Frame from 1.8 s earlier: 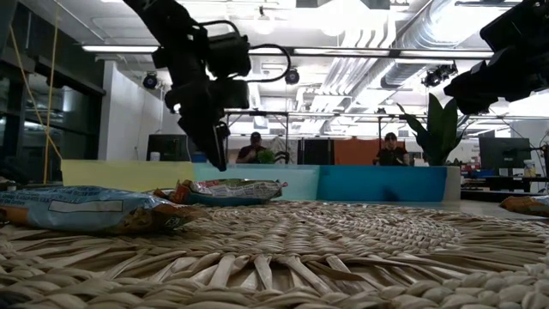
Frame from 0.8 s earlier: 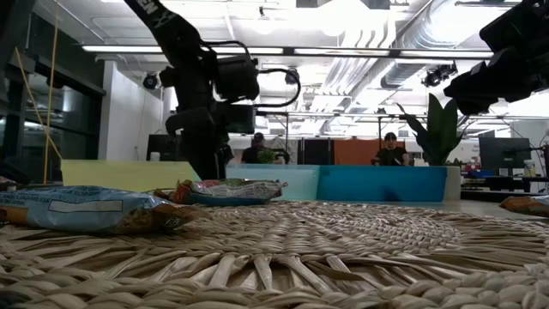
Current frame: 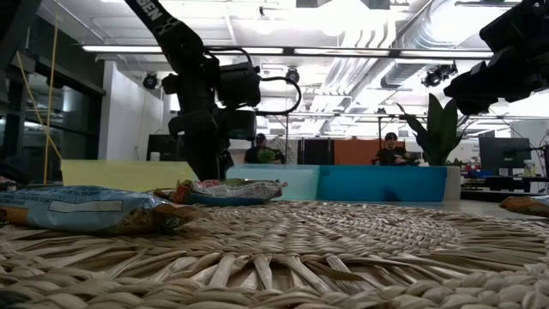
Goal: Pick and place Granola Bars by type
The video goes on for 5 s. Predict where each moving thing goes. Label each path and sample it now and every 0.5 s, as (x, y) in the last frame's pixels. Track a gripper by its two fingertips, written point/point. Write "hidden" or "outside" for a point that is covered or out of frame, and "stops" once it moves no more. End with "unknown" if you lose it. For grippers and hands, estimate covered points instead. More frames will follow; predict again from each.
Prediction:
teal granola bar: hidden hidden (260, 166) (297, 81) (323, 17) (321, 18) (320, 19) (331, 70) (343, 128) (349, 158) (356, 156)
robot's left gripper: (223, 205)/(217, 200) (221, 204)/(219, 202) (238, 183)/(237, 181) (295, 109)/(294, 105) outside outside (322, 25)/(327, 21) (342, 85)/(347, 82) (348, 145)/(353, 142) (348, 162)/(353, 159) (358, 156)/(363, 152)

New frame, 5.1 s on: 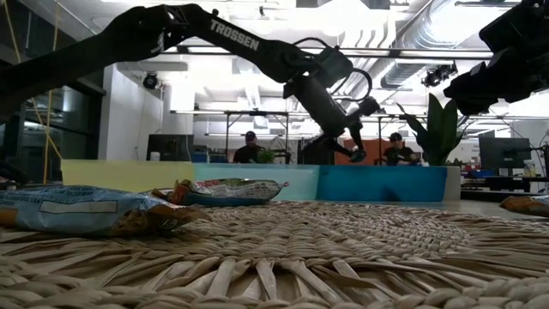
robot's left gripper: (359, 156)/(365, 152) (350, 160)/(370, 148) (367, 139)/(385, 122) (352, 91)/(369, 74) (302, 43)/(319, 29) (242, 12)/(259, 2) outside (212, 59)/(229, 43) (177, 116)/(199, 105) (143, 149)/(175, 142) (153, 171)/(185, 163)

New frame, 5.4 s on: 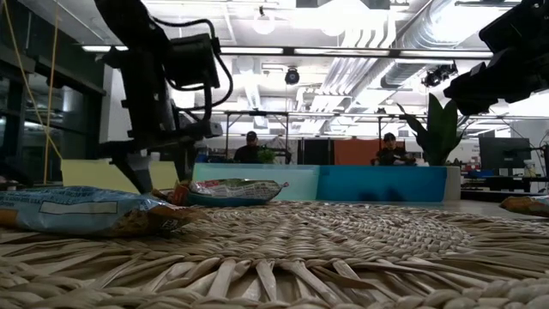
light blue granola bar: (165, 194) (165, 194) (158, 195) (181, 175) (197, 144) (199, 97) (202, 50) (190, 42) (157, 94) (140, 147) hidden
robot's left gripper: (155, 201)/(188, 195) (150, 209)/(180, 206) (152, 209)/(165, 208) (166, 195)/(175, 195) (230, 127)/(234, 122) outside outside (214, 52)/(217, 47) (157, 101)/(162, 99) (142, 152)/(148, 152) (135, 174)/(141, 175)

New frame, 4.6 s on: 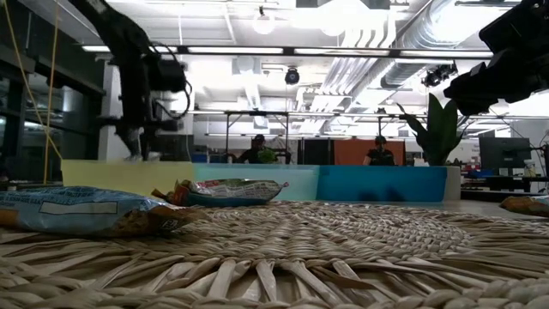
light blue and orange granola bar: (196, 198) (196, 198) (196, 198) (196, 198) (196, 198) (196, 198) (196, 198) (196, 198) (196, 198) (203, 191) (222, 172)
robot's left gripper: (140, 160)/(146, 161) (134, 174)/(142, 176) (150, 168)/(168, 166) (181, 96)/(193, 83) (195, 75)/(203, 58) (196, 133)/(204, 126) (199, 175)/(210, 172) (199, 175)/(209, 172) (196, 189)/(204, 187) (191, 205)/(197, 205) (191, 206)/(194, 205)

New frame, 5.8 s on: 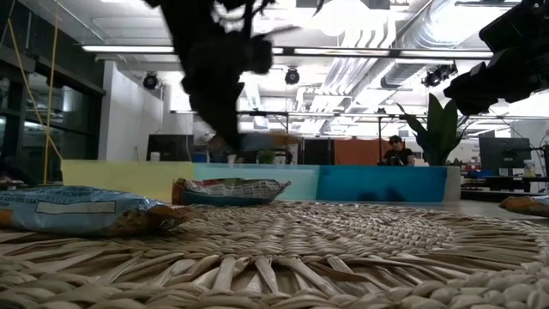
light blue and orange granola bar: (253, 142) (293, 25) hidden hidden hidden hidden (150, 129) (122, 156) hidden hidden hidden
robot's left gripper: (236, 150)/(239, 149) (314, 33)/(317, 25) outside outside outside (149, 59)/(157, 60) (148, 140)/(156, 139) (125, 163)/(134, 163) (106, 172)/(115, 173) (104, 173)/(122, 174) (118, 162)/(136, 160)

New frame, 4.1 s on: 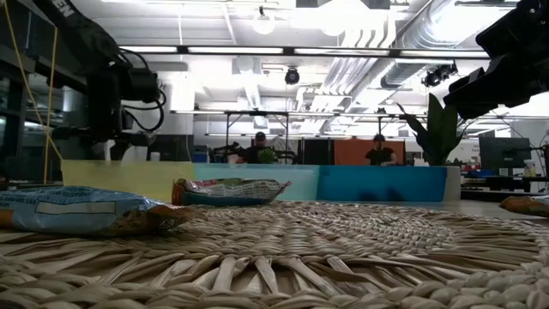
robot's left gripper: (106, 172)/(116, 173) (106, 172)/(125, 173) (124, 156)/(141, 153) (187, 54)/(186, 33) outside outside outside outside (165, 55)/(124, 31) (156, 114)/(113, 96) (139, 155)/(82, 153)

